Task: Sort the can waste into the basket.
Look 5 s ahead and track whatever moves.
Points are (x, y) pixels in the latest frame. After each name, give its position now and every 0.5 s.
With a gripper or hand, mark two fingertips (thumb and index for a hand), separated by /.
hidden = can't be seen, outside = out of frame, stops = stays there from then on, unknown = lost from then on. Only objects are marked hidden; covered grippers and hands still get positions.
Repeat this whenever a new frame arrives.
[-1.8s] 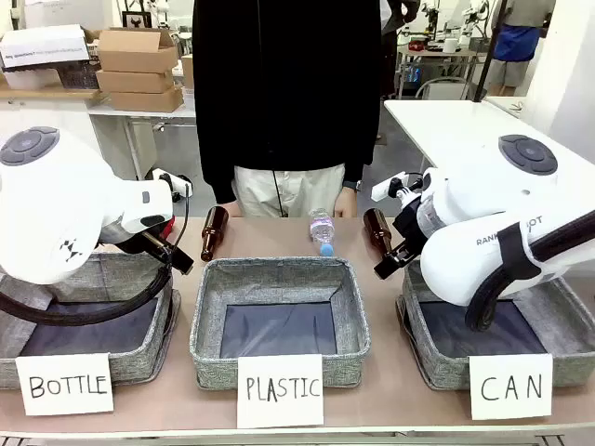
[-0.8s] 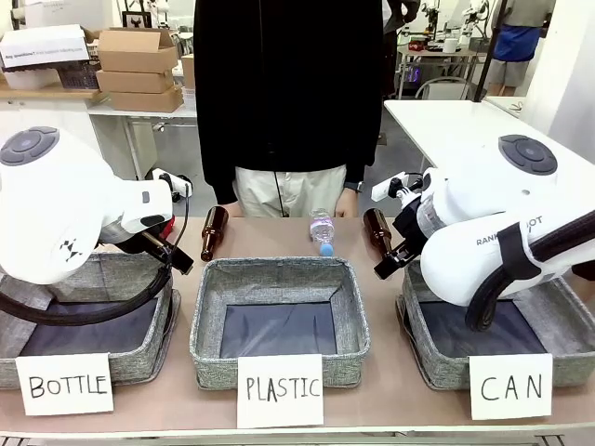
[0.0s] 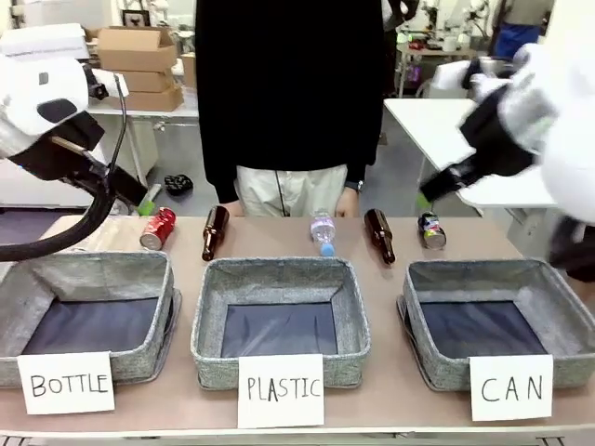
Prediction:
small plastic water bottle with blue cap: (322, 231) (322, 231) (322, 231) (322, 231) (318, 230) (303, 156) (286, 35) (290, 125) (291, 302) (295, 322) (300, 321)
hand on the left: (240, 221)/(232, 229) (239, 221)/(231, 229) (239, 221)/(231, 229) (237, 221)/(228, 229) (236, 221)/(228, 229) (236, 222)/(228, 229) (235, 222)/(228, 230) (233, 221)/(225, 228) (230, 217)/(223, 225) (229, 217)/(222, 226) (226, 221)/(219, 229)
hand on the right: (338, 216)/(346, 224) (337, 217)/(344, 225) (337, 217)/(344, 225) (332, 211)/(339, 218) (316, 220)/(331, 228) (296, 152)/(312, 164) (293, 24)/(290, 40) (295, 107)/(293, 128) (278, 283)/(299, 313) (299, 248)/(316, 269) (322, 203)/(331, 210)
robot's left gripper: (142, 214)/(103, 198) (135, 217)/(99, 206) (89, 166)/(95, 199) (79, 134)/(101, 187) (80, 140)/(99, 189) (78, 140)/(98, 189) (96, 159)/(95, 196) (117, 197)/(83, 198) (127, 194)/(92, 194) (178, 216)/(144, 212) (179, 229)/(145, 228)
robot's right gripper: (466, 187)/(423, 204) (463, 199)/(422, 208) (449, 200)/(438, 161) (470, 206)/(472, 146) stops

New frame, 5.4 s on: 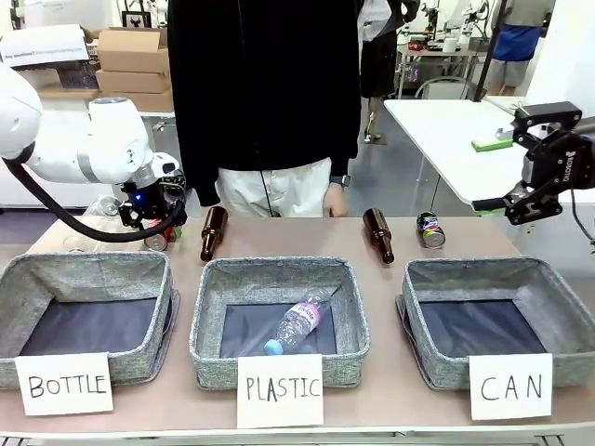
red soda can: (160, 230) (162, 229) (164, 227) (141, 214) (93, 198) (60, 215) (236, 221) (401, 247) (494, 283) (485, 306) (506, 336)
brown glass bottle: (214, 231) (214, 231) (214, 231) (214, 231) (215, 230) (220, 224) (260, 116) (278, 65) stops
hand on the left: (221, 224)/(214, 231) (222, 225)/(214, 233) (227, 222)/(219, 230) (235, 211)/(227, 217) (236, 196)/(226, 201) (235, 219)/(210, 224) (255, 120)/(258, 130) (266, 67)/(281, 81) stops
robot's left gripper: (178, 236)/(145, 236) (174, 233)/(159, 234) (175, 231)/(159, 232) (164, 206)/(148, 208) (89, 209)/(71, 217) (73, 218)/(54, 227) (228, 237)/(212, 232) (426, 247)/(411, 231) (512, 300)/(492, 282) (492, 313)/(469, 288) (496, 311)/(466, 279)
robot's right gripper: (472, 209)/(474, 150) (472, 209)/(474, 150) (472, 209)/(474, 150) (472, 208)/(474, 149) (472, 209)/(473, 150) (472, 209)/(473, 150) (497, 200)/(498, 141) outside outside stops

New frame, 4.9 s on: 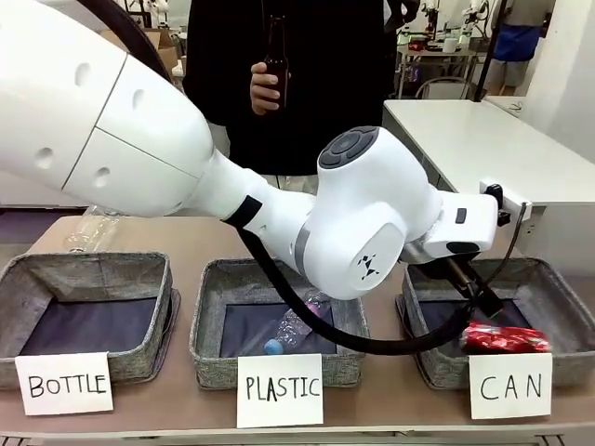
red soda can: (505, 340) (509, 321) (509, 320) stops
brown glass bottle: (275, 66) (275, 63) hidden (268, 57) (191, 135) (127, 217) (111, 275) (99, 322) stops
brown glass bottle: hidden hidden (378, 234) (378, 234) (378, 234) (378, 234) (378, 234) (378, 234) (378, 234) (378, 234) (372, 219)
hand on the left: (265, 66)/(277, 80) (265, 65)/(277, 78) outside (256, 59)/(269, 72) (200, 137)/(179, 138) (169, 185)/(129, 182) (195, 159)/(171, 167) (217, 143)/(206, 159) (221, 172)/(211, 185) (225, 201)/(216, 211) (229, 224)/(221, 231)
hand on the right: outside outside outside (336, 218)/(342, 226) (336, 217)/(342, 224) (334, 215)/(341, 223) (331, 215)/(338, 222) (329, 214)/(336, 221) (329, 209)/(335, 216) (328, 204)/(334, 210) (325, 187)/(330, 194)
robot's left gripper: (492, 311)/(466, 282) (497, 310)/(462, 274) (386, 253)/(350, 233) (177, 154)/(142, 174) (27, 85)/(39, 138) (57, 96)/(58, 144) stops
robot's right gripper: outside outside outside outside (529, 128)/(528, 56) (539, 124)/(542, 51) (539, 124)/(541, 51) (474, 171)/(433, 145) (467, 181)/(422, 164) (467, 181)/(422, 164) (482, 203)/(436, 190)

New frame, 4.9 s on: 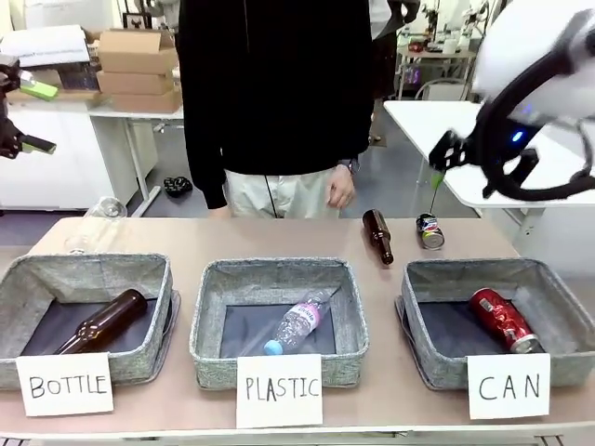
brown glass bottle: (378, 234) (346, 161) (313, 87) (281, 14) (252, 26) (223, 39) (58, 283) (63, 325) (68, 326) stops
black Pepsi can: (430, 230) (430, 230) (430, 230) (430, 230) (430, 230) (430, 230) (430, 230) (426, 230) (426, 225) (442, 213) (493, 215)
hand on the left: (229, 224)/(220, 231) (231, 223)/(223, 230) (234, 221)/(227, 229) (237, 220)/(230, 228) (239, 125)/(229, 136) (242, 30)/(228, 45) (58, 291)/(25, 280) (88, 299)/(64, 292) (197, 177)/(188, 186) (227, 220)/(219, 226) (228, 218)/(220, 225)
hand on the right: (328, 200)/(334, 206) (314, 135)/(314, 146) (300, 71)/(293, 86) (285, 7)/(273, 26) (294, 89)/(291, 107) (302, 172)/(310, 188) (335, 214)/(342, 220) (331, 210)/(336, 217) (326, 215)/(333, 222) stops
robot's right gripper: (477, 193)/(430, 181) (482, 203)/(436, 190) (482, 203)/(436, 190) (483, 223)/(441, 210) (460, 225)/(422, 219) (447, 242)/(412, 236) (440, 247)/(412, 241) (427, 246)/(420, 244) (430, 247)/(417, 244) (442, 234)/(427, 231) (507, 242)/(493, 243)

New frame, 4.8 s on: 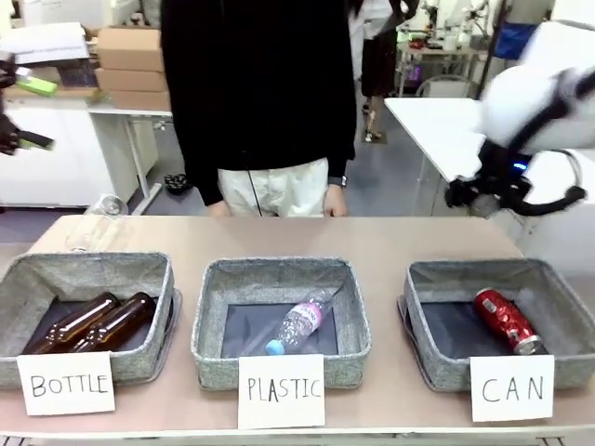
small plastic water bottle with blue cap: (300, 321) (300, 321) (300, 321) (300, 321) (300, 321) (300, 321) (300, 321) (308, 327) stops
black Pepsi can: (478, 198) (515, 240) (503, 285) (491, 319) (487, 317) (486, 318) (486, 318) (486, 318) (488, 321) (486, 332) (483, 343)
large clear plastic bottle: (95, 228) (95, 228) (160, 207) (235, 146) (271, 49) (249, 192) (245, 303) (258, 317) (262, 320) stops
hand on the left: (230, 220)/(222, 228) (227, 216)/(216, 220) (225, 193)/(205, 208) (235, 137)/(228, 157) (250, 53)/(285, 64) (255, 170)/(244, 187) (272, 275)/(227, 286) (273, 264)/(225, 292) (246, 215)/(232, 232) (234, 213)/(227, 223) (229, 222)/(220, 230)
hand on the right: (325, 214)/(333, 221) (321, 217)/(329, 224) (327, 218)/(335, 225) (331, 218)/(339, 226) (332, 217)/(339, 225) (337, 215)/(344, 223) (340, 215)/(347, 221) (340, 214)/(347, 221) (329, 216)/(336, 223) stops
robot's right gripper: (480, 223)/(464, 222) (534, 272)/(525, 276) (543, 270)/(522, 279) (539, 266)/(517, 274) (526, 250)/(504, 251) (475, 181)/(482, 138) (465, 169)/(476, 118) (471, 168)/(481, 118) stops

